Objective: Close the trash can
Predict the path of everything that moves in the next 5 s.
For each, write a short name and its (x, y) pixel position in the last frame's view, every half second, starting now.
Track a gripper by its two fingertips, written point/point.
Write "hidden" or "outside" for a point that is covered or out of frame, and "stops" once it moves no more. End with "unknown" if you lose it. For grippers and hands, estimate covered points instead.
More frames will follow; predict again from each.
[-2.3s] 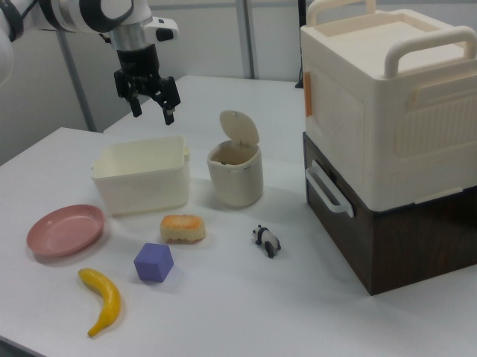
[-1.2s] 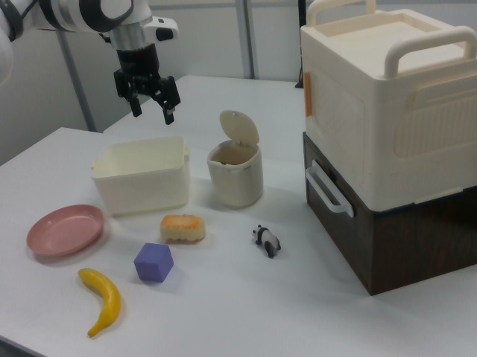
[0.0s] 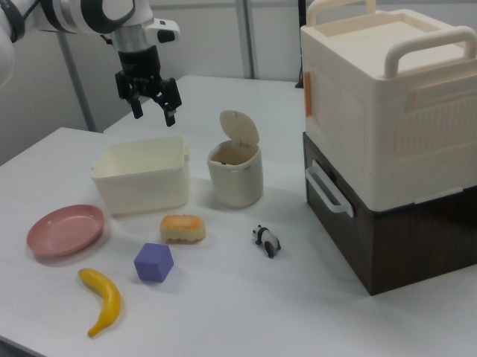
cream trash can lid: (239, 128) (239, 128) (239, 128) (239, 128) (239, 128) (239, 128) (239, 128) (239, 128) (239, 128) (238, 134) (236, 141)
gripper: (171, 124)/(141, 117) (171, 125)/(141, 118) (171, 125)/(141, 118) (171, 125)/(142, 119) (173, 124)/(165, 122) (219, 111)/(218, 111) (227, 92)/(226, 92) (237, 102)/(237, 102) (243, 111)/(242, 111) (243, 128)/(243, 128) (226, 139)/(225, 139)

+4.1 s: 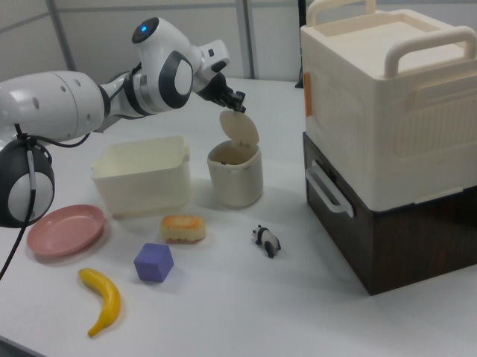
cream trash can lid: (239, 128) (238, 135) (236, 143) (235, 149) (234, 151) stops
gripper: (243, 111)/(243, 111) (239, 131)/(239, 131) (224, 142)/(224, 142) (225, 155)/(225, 155) (227, 162)/(227, 162) (225, 131)/(224, 131) (192, 118)/(187, 117) (180, 126)/(157, 121) (171, 124)/(145, 119) (168, 129)/(142, 123) (162, 131)/(136, 123)

